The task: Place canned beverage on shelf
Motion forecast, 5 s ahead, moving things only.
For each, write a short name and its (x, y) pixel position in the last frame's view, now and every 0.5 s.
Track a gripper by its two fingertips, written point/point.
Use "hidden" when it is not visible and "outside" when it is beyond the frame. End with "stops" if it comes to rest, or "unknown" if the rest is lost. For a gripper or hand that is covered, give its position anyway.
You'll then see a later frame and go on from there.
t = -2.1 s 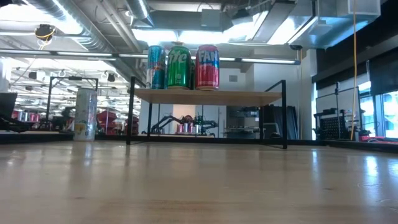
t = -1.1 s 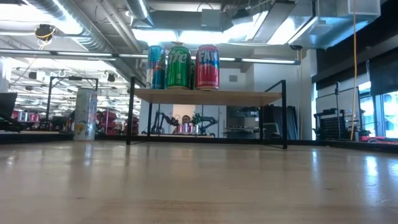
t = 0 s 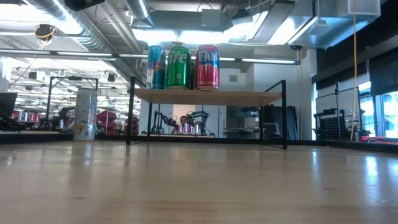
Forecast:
white Celsius can: hidden hidden hidden hidden (396, 88) (372, 94) (336, 102) stops
robot's right gripper: outside outside outside outside outside (345, 69)/(357, 77) (329, 80)/(342, 88) (328, 71)/(341, 80) (379, 45)/(380, 60) outside outside

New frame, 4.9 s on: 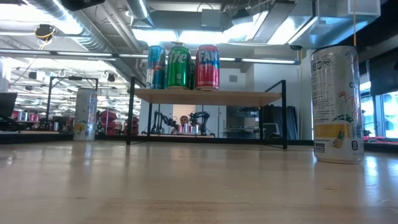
white Celsius can: (337, 105) (337, 105) (337, 105) (334, 100) (311, 74) (255, 37) (242, 50) (234, 67) (233, 67) (239, 65) (242, 66)
robot's left gripper: outside outside outside outside outside outside (107, 15)/outside stops
robot's right gripper: outside (385, 33)/(377, 62) (347, 78)/(353, 89) (319, 91)/(329, 98) (294, 54)/(304, 60) (243, 25)/(256, 28) (234, 47)/(247, 48) (224, 64)/(237, 65) (224, 64)/(237, 65) (226, 60)/(239, 61) (235, 61)/(248, 60)

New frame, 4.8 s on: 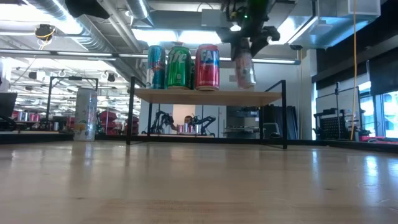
white Celsius can: (244, 63) (239, 69) (239, 70) (240, 70) (243, 69) stops
robot's left gripper: (108, 17)/outside (108, 17)/outside (108, 17)/outside (108, 17)/outside (109, 26)/(112, 4) (100, 47)/(117, 35) (65, 62)/(90, 60) (73, 80)/(97, 82) (69, 93)/(93, 96) (73, 94)/(97, 96) (75, 98)/(91, 100)
robot's right gripper: (234, 59)/(247, 59) (232, 68)/(244, 69) (229, 68)/(245, 69) (227, 57)/(246, 58) (248, 40)/(264, 38) (264, 30)/(276, 30) (267, 56)/(274, 56) (260, 57)/(268, 58) (260, 57)/(268, 58) (259, 55)/(266, 57) (258, 55)/(265, 57)

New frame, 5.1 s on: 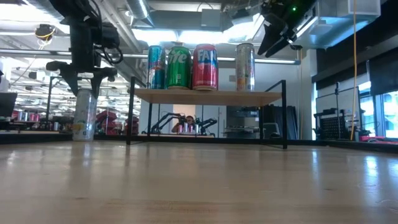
white Celsius can: (245, 68) (245, 68) (245, 68) (245, 68) (244, 68) (240, 68) (236, 68) stops
white Celsius can: (85, 114) (71, 104) (67, 95) (82, 83) (106, 73) (118, 74) (129, 74) (139, 101) (145, 103) stops
robot's left gripper: (76, 98)/(91, 100) (80, 82)/(93, 81) (67, 72)/(79, 70) (81, 62)/(87, 56) (102, 55)/(106, 45) (110, 54)/(115, 44) (122, 53)/(126, 41) (134, 74)/(141, 66) (137, 77)/(145, 65) (139, 66)/(147, 48) (102, 52)/(100, 34)
robot's right gripper: (258, 55)/(266, 58) (257, 54)/(264, 57) (256, 50)/(264, 59) (259, 45)/(268, 54) (264, 63)/(272, 63) (247, 73)/(249, 74) (249, 48)/(251, 50) (226, 25)/(228, 30) (215, 27)/(221, 43) (209, 30)/(220, 60) (192, 71)/(206, 93)

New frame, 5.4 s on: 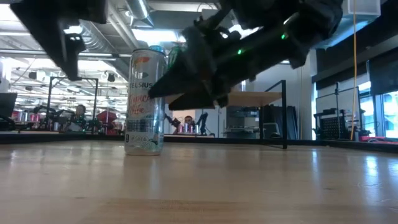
white Celsius can: (146, 103) (145, 100) (165, 72) (213, 40) (235, 53) (235, 62) stops
robot's left gripper: (74, 81)/(62, 68) (63, 82)/(47, 67) (50, 80)/(28, 58) (52, 81)/(30, 59) (52, 81)/(30, 60) (52, 81)/(30, 59) (52, 81)/(30, 59) (52, 81)/(30, 59) (63, 78)/(46, 57) (102, 54)/(87, 20) (104, 54)/(90, 21)
robot's right gripper: (153, 92)/(171, 106) (125, 100)/(145, 109) (142, 58)/(151, 68) (207, 31)/(211, 38) (226, 50)/(231, 56) (225, 62)/(230, 67) (225, 64)/(234, 71) (231, 49)/(241, 59) (241, 22)/(247, 40) (204, 30)/(212, 51) (193, 54)/(208, 66)

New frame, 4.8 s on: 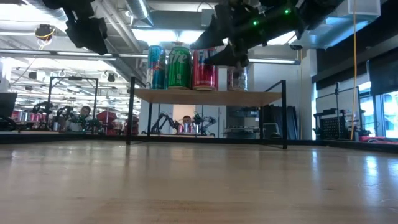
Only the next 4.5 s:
robot's left gripper: (104, 54)/(90, 21) (105, 55)/(92, 22) outside outside (104, 0)/outside outside (83, 3)/(83, 3) (72, 19)/(71, 19) (72, 36)/(72, 36) (73, 37)/(73, 37)
robot's right gripper: (192, 48)/(205, 63) (195, 56)/(209, 68) outside/(206, 13) outside (277, 28)/(276, 31) (296, 15)/(294, 18) (312, 18)/(310, 21) (316, 32)/(315, 34) (317, 57)/(315, 59) (320, 71)/(318, 73)

